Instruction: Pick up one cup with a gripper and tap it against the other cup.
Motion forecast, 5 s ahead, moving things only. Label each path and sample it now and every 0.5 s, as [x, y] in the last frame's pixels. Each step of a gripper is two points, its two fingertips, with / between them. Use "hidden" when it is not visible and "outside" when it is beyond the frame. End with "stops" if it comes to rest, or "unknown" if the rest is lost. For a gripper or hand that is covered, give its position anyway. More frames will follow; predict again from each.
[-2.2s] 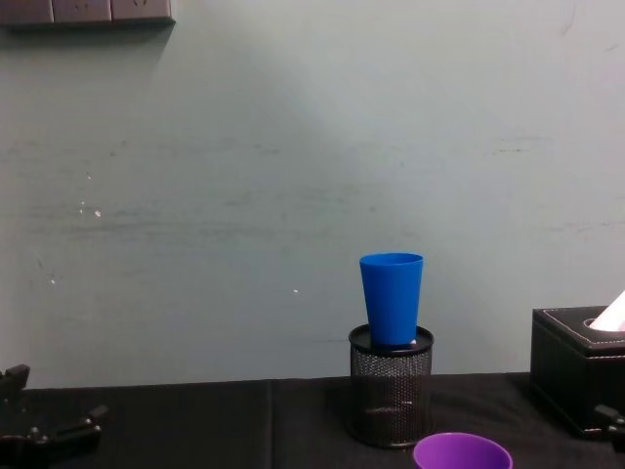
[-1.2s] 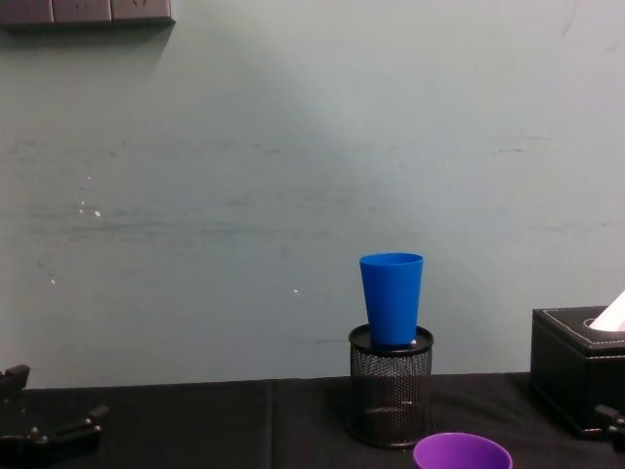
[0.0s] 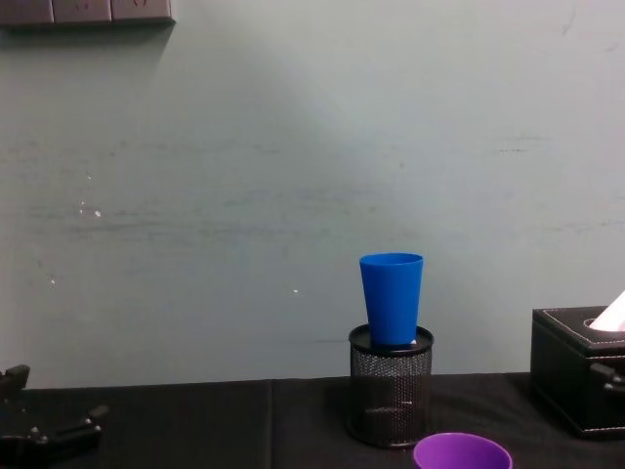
purple plastic cup: [462, 467] [462, 467] [462, 467] [462, 467] [462, 467] [462, 467] [462, 467] [462, 467] [464, 465] [467, 435] [462, 365]
right gripper: [595, 373]/[623, 350] [551, 421]/[604, 406] [508, 467]/[584, 463] [444, 467]/[522, 467] [410, 467]/[487, 444] [411, 467]/[481, 447] [412, 467]/[475, 450] [413, 467]/[470, 453] [416, 467]/[469, 448] [419, 428]/[472, 401] [414, 340]/[466, 320]

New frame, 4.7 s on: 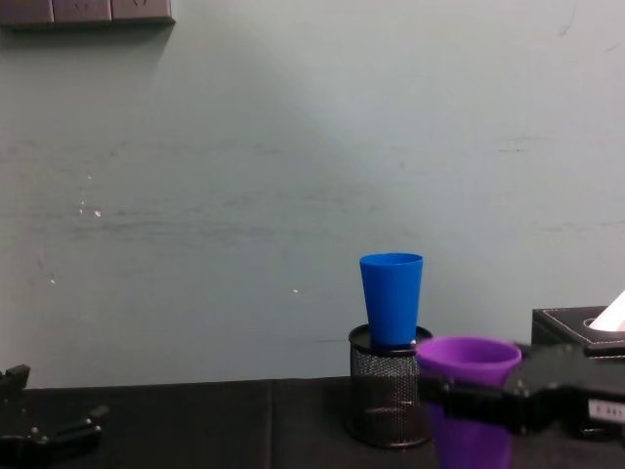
purple plastic cup: [470, 408] [457, 336] [456, 331] [456, 331] [456, 331] [456, 331] [456, 331] [456, 331] [456, 331] [452, 338] [445, 331]
right gripper: [421, 388]/[474, 362] [409, 309]/[461, 292] [408, 304]/[460, 287] [408, 304]/[460, 287] [408, 304]/[460, 287] [408, 304]/[460, 287] [408, 304]/[460, 287] [408, 304]/[460, 287] [408, 304]/[460, 287] [405, 310]/[456, 294] [401, 306]/[448, 291]

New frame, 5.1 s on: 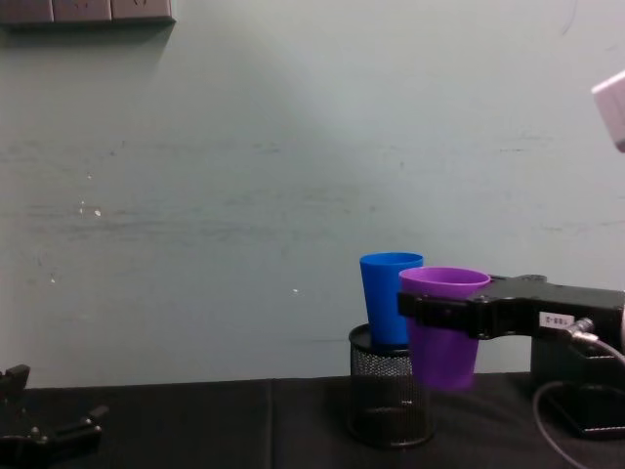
purple plastic cup: [443, 328] [417, 322] [408, 314] [402, 303] [402, 296] stops
right gripper: [400, 304]/[446, 289] [378, 301]/[420, 287] [370, 292]/[410, 279] [365, 281]/[403, 271] [365, 274]/[403, 264] stops

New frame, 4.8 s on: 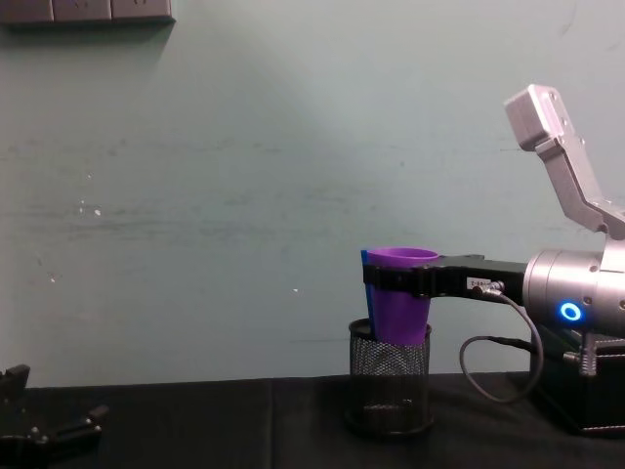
purple plastic cup: [402, 296] [402, 296] [402, 296] [402, 296] [402, 296] [404, 305] [440, 383] [448, 425] [454, 459] stops
right gripper: [365, 274]/[403, 264] [365, 274]/[403, 264] [365, 274]/[403, 264] [365, 274]/[403, 264] [365, 275]/[403, 265] [365, 279]/[406, 269] [395, 360]/[444, 339] [403, 415]/[452, 390] [409, 461]/[460, 431] [412, 452]/[471, 421] [436, 403]/[501, 374]

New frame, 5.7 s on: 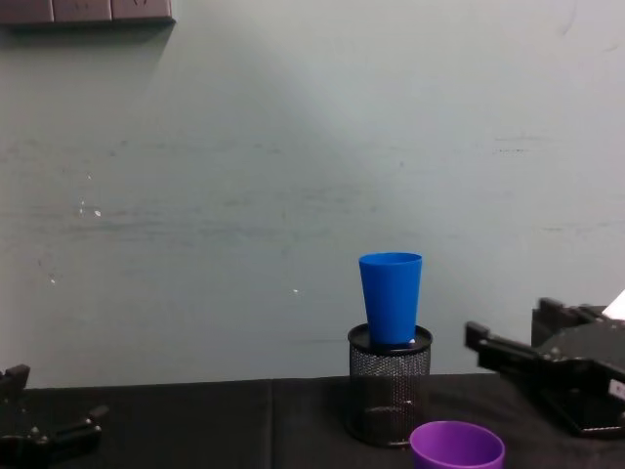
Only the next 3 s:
right gripper: [469, 334]/[543, 309] [490, 356]/[568, 331] [512, 377]/[593, 354] [529, 395]/[612, 372] stops

